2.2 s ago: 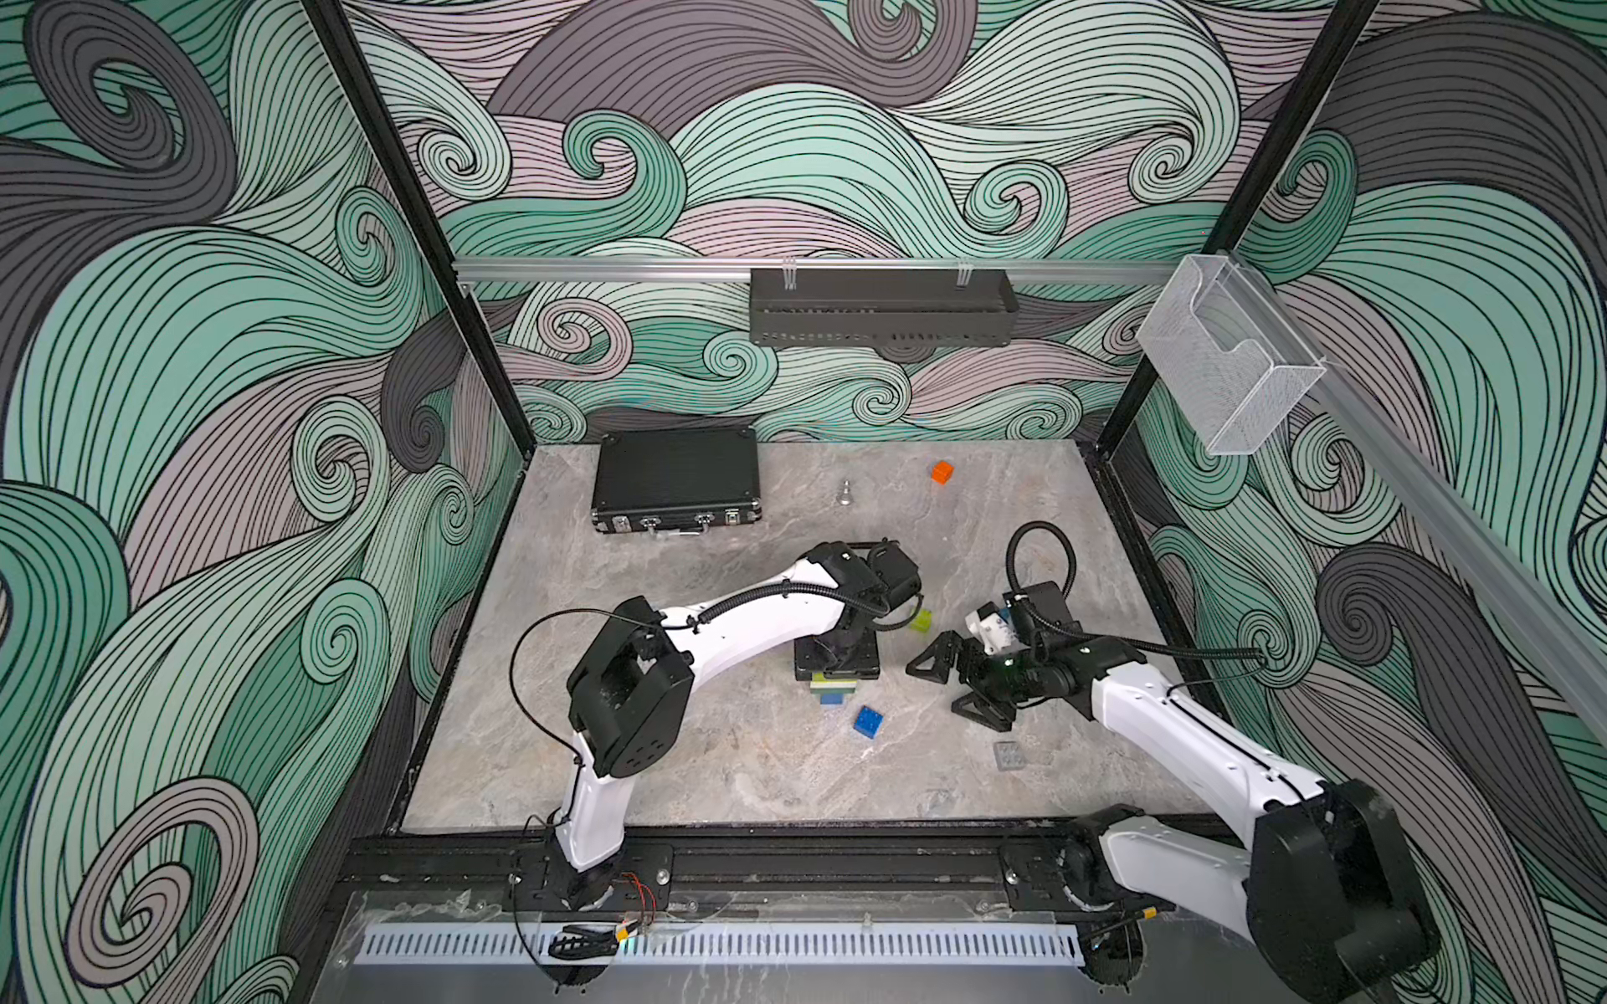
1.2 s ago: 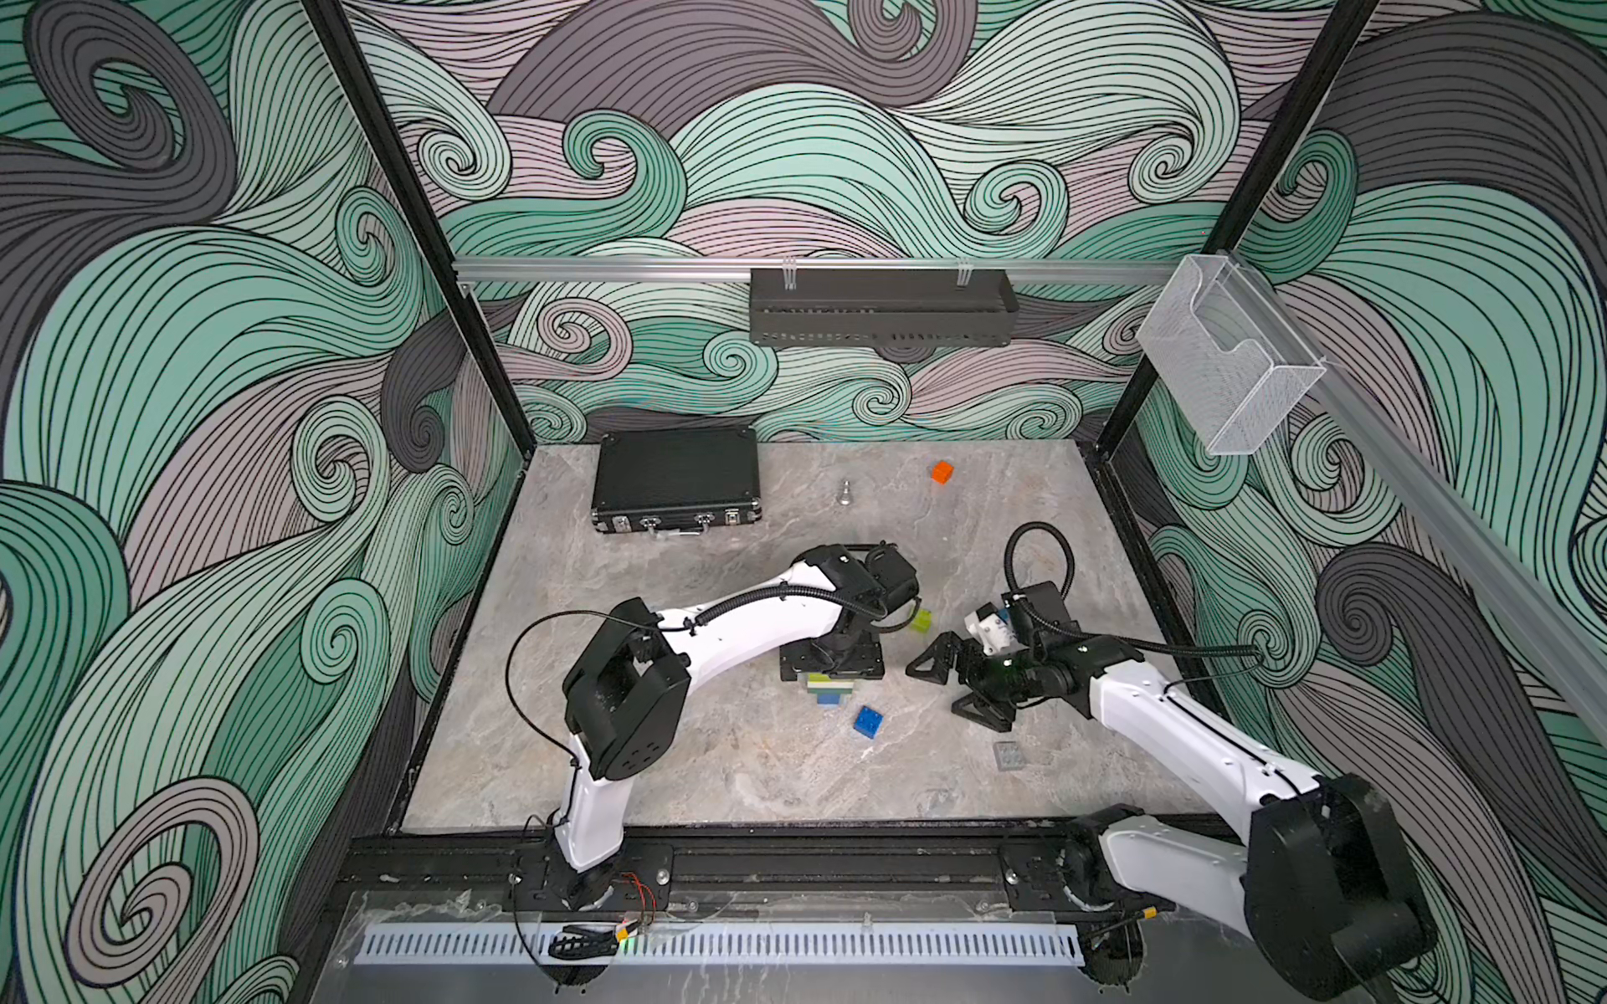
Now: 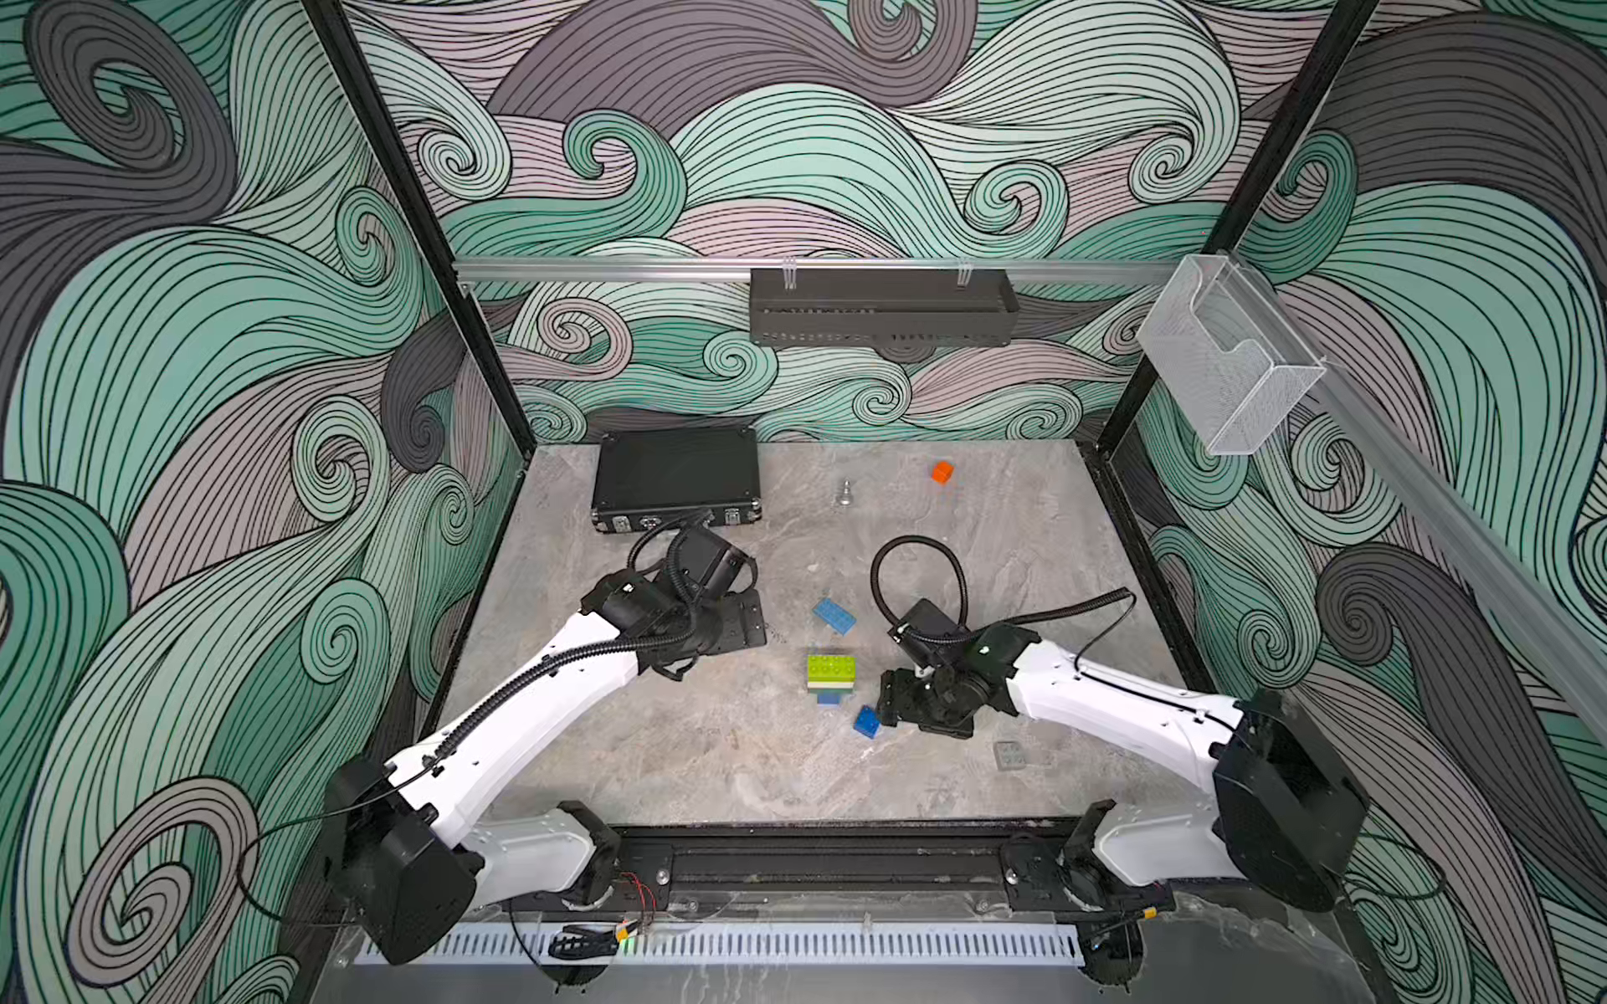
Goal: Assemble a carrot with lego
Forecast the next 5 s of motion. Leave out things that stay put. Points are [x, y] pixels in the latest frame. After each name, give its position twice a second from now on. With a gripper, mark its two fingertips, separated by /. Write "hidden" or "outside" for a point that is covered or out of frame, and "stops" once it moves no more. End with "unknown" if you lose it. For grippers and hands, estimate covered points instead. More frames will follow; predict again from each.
robot's left gripper: [689, 638]/[756, 623] [677, 648]/[742, 628] [669, 645]/[733, 624] [668, 643]/[732, 621] [667, 646]/[730, 625] [669, 647]/[731, 626] [658, 656]/[720, 635] stops
robot's right gripper: [877, 715]/[926, 724] [862, 716]/[908, 731] [852, 710]/[895, 725] [876, 725]/[908, 736] [883, 729]/[903, 734] [881, 693]/[901, 698] [829, 643]/[849, 648] [830, 660]/[850, 663] stops

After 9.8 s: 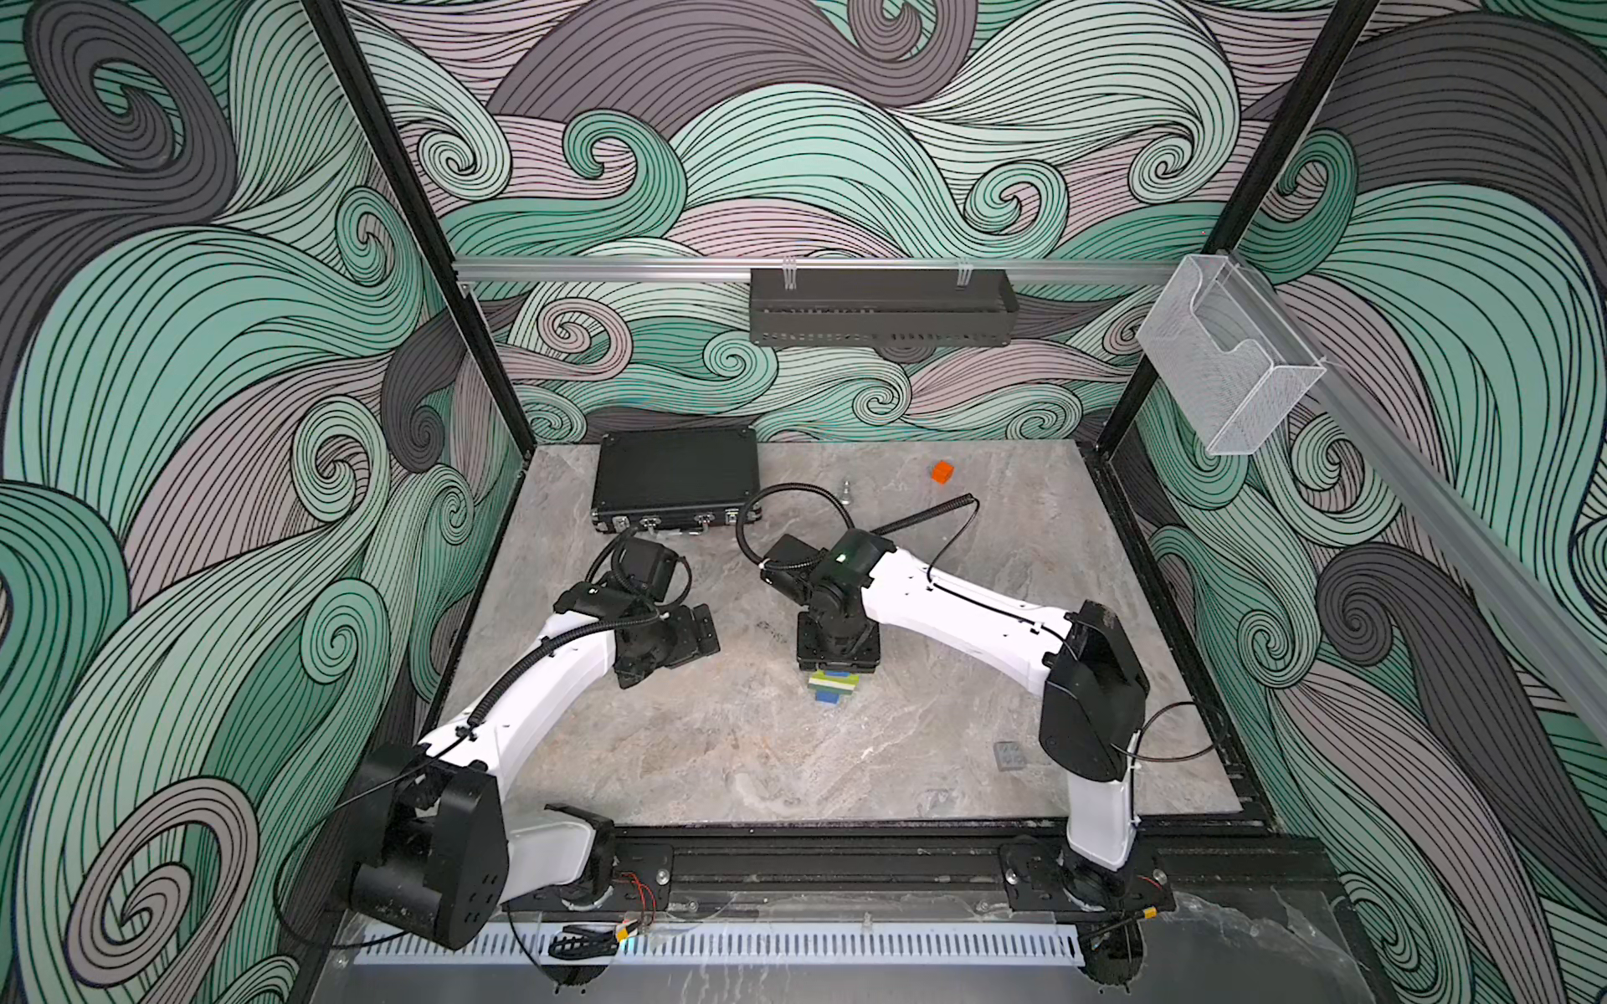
robot's right gripper: [816, 666]/[852, 667] [808, 662]/[850, 664] [808, 659]/[850, 662] [825, 644]/[836, 646] [827, 647]/[829, 648] [828, 655]/[830, 656] [816, 653]/[819, 654] [826, 654]/[830, 655] stops

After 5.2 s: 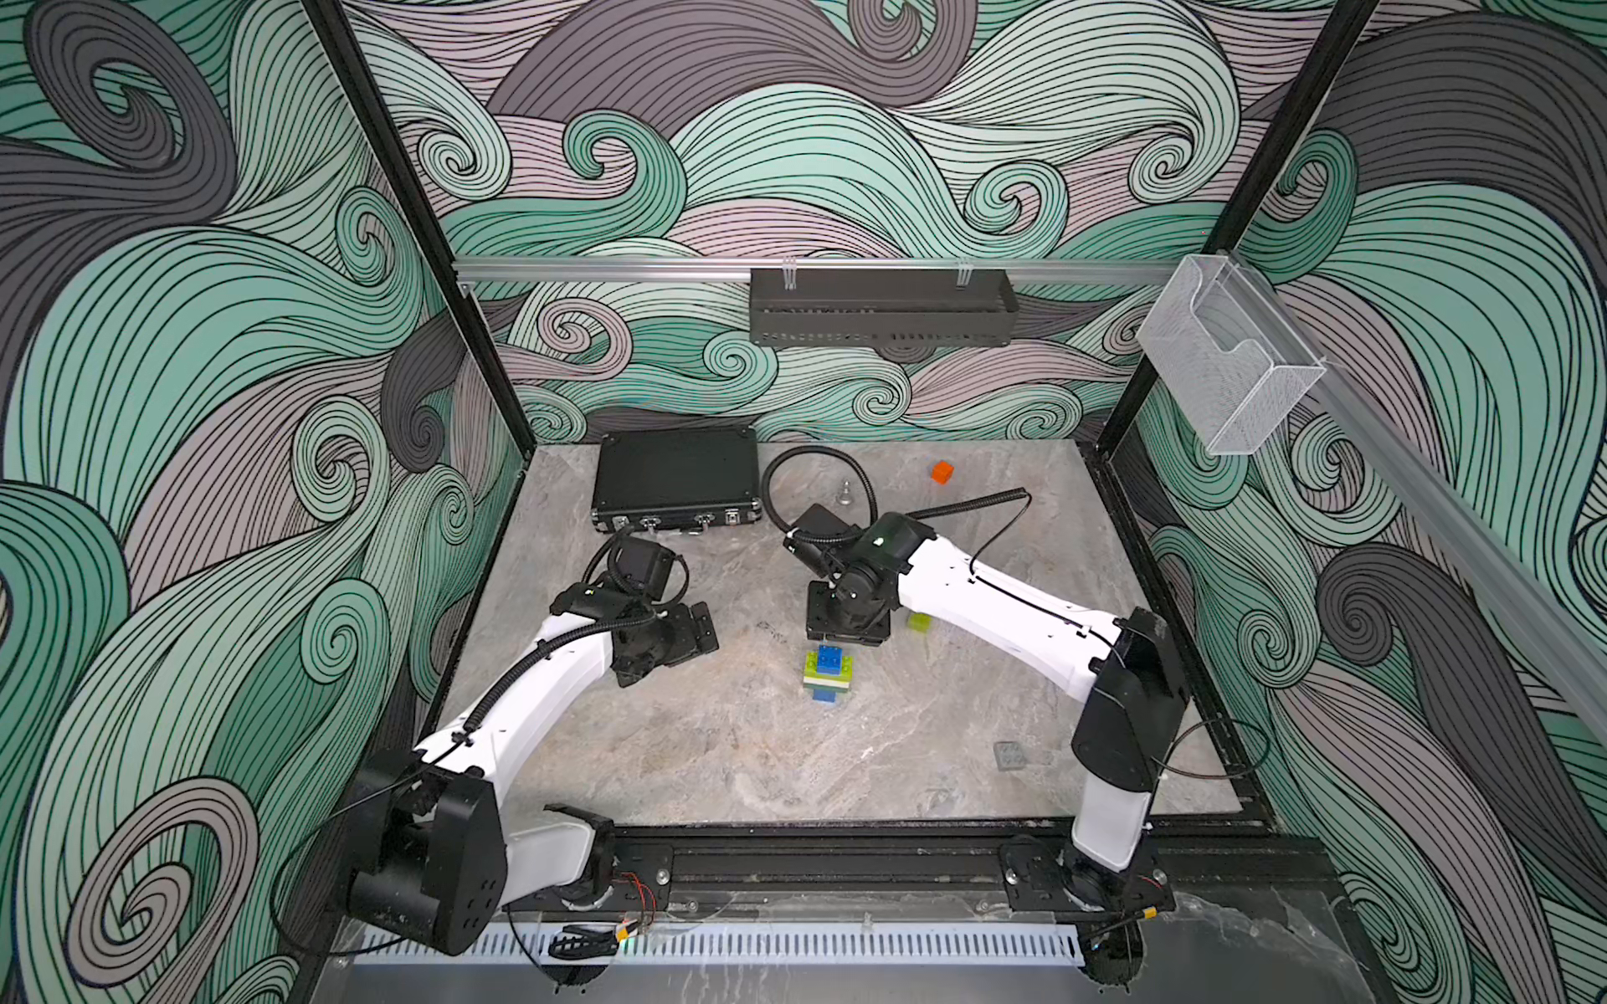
light blue long brick: hidden [834, 615] [836, 615] hidden hidden hidden hidden [881, 597] [881, 597] [881, 597] [909, 645]
robot's right gripper: [817, 630]/[851, 634] [849, 589]/[896, 590] [819, 609]/[864, 601] [827, 618]/[865, 609] [868, 629]/[898, 623] [890, 641]/[926, 636] [880, 624]/[922, 619] [895, 610]/[936, 606] [852, 585]/[900, 582] [860, 598]/[897, 595] [894, 643]/[928, 641]

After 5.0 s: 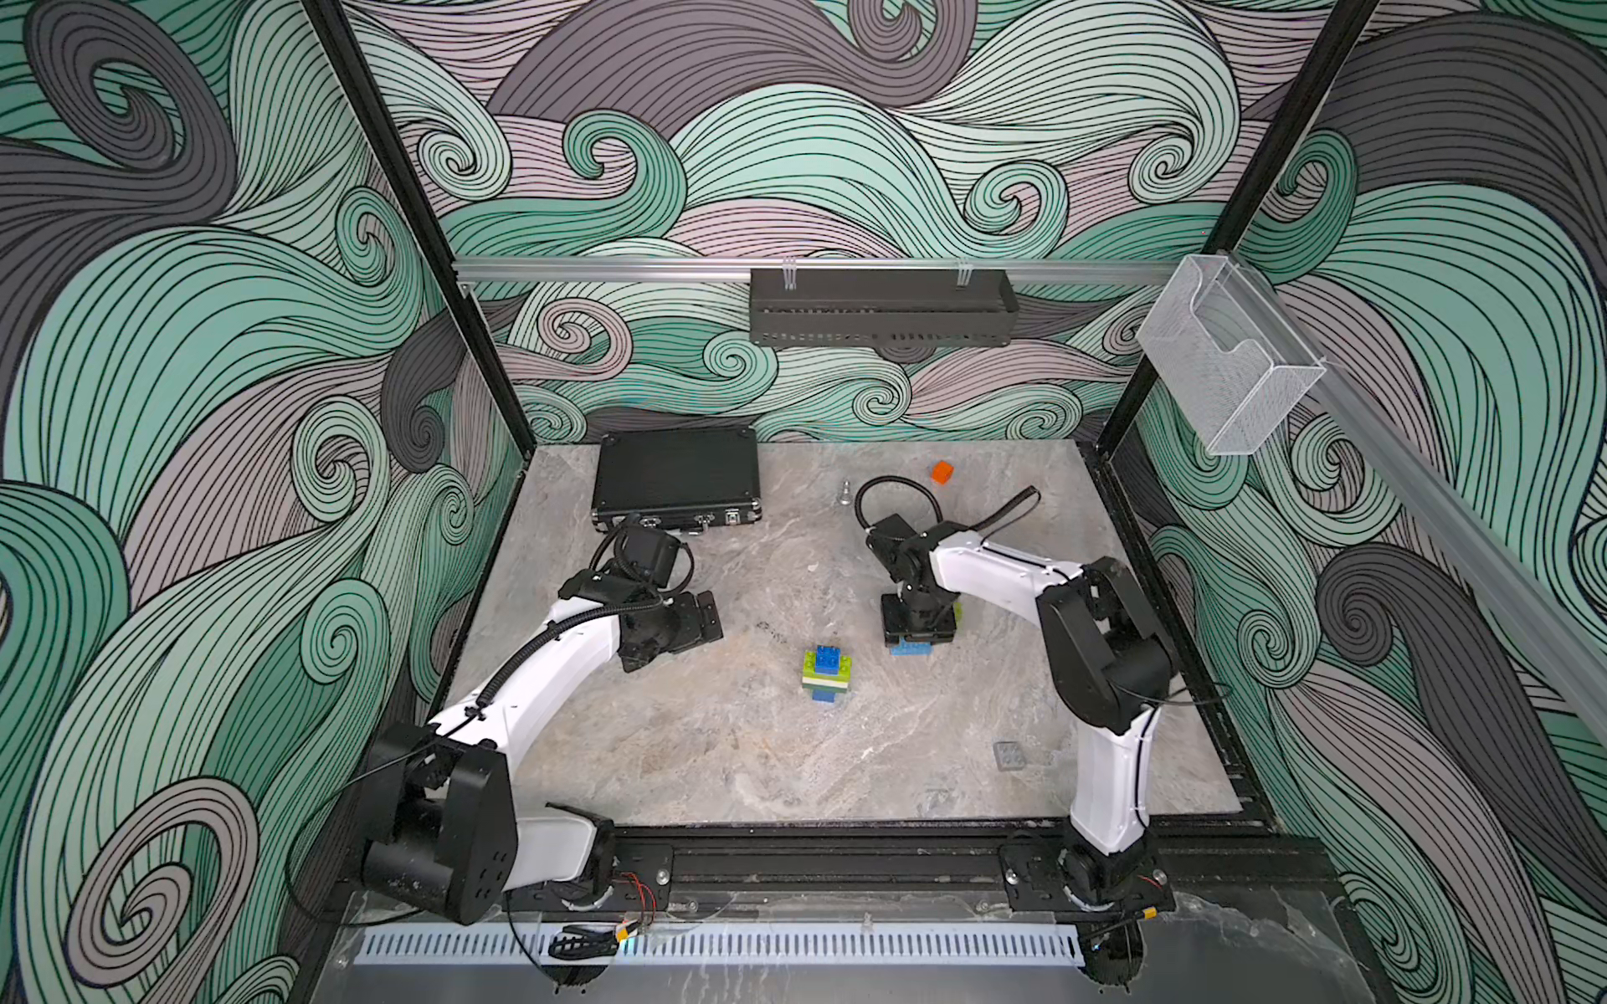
light blue long brick: [909, 645] [918, 683] stops
gray square brick: [1009, 753] [1009, 753] [1009, 753] [1009, 753] [1009, 753] [1007, 751] [971, 723] [926, 689] [901, 671] stops
robot's right gripper: [894, 643]/[928, 641] [895, 684]/[943, 684] [932, 694]/[987, 703] [984, 743]/[1039, 759] [986, 749]/[1017, 758] [988, 749]/[1007, 755] [921, 680]/[939, 682] [891, 670]/[908, 670] stops

